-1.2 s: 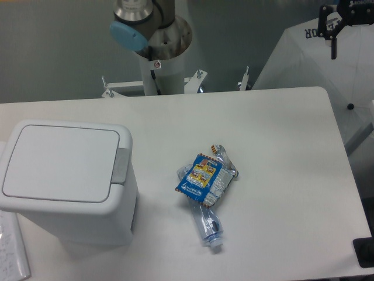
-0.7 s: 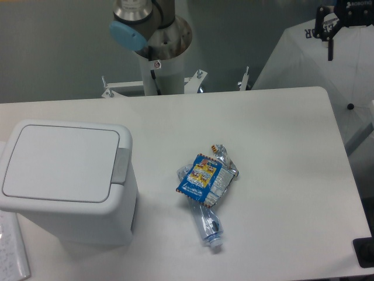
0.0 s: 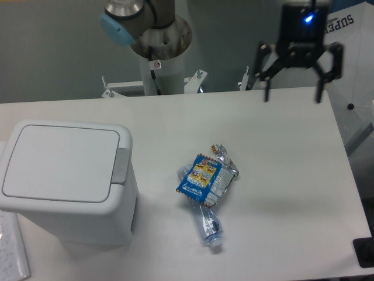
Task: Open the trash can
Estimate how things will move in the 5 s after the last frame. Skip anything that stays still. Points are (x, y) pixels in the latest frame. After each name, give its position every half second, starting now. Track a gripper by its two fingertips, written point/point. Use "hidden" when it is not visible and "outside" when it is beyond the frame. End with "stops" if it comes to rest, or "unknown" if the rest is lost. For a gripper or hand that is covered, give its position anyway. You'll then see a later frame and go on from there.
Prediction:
white trash can lid: (61, 163) (61, 163) (61, 163) (61, 163) (61, 163) (61, 163) (61, 163) (61, 163) (39, 148) (24, 143) (12, 143)
gripper: (318, 101)/(270, 100) (263, 124)/(220, 125) (216, 148)/(175, 149) (189, 164)/(148, 164) (175, 166)/(134, 165) (168, 171)/(126, 170) (168, 174)/(126, 172) (165, 175)/(124, 174) (166, 175)/(125, 174) (169, 173)/(126, 171) (253, 154)/(210, 162)

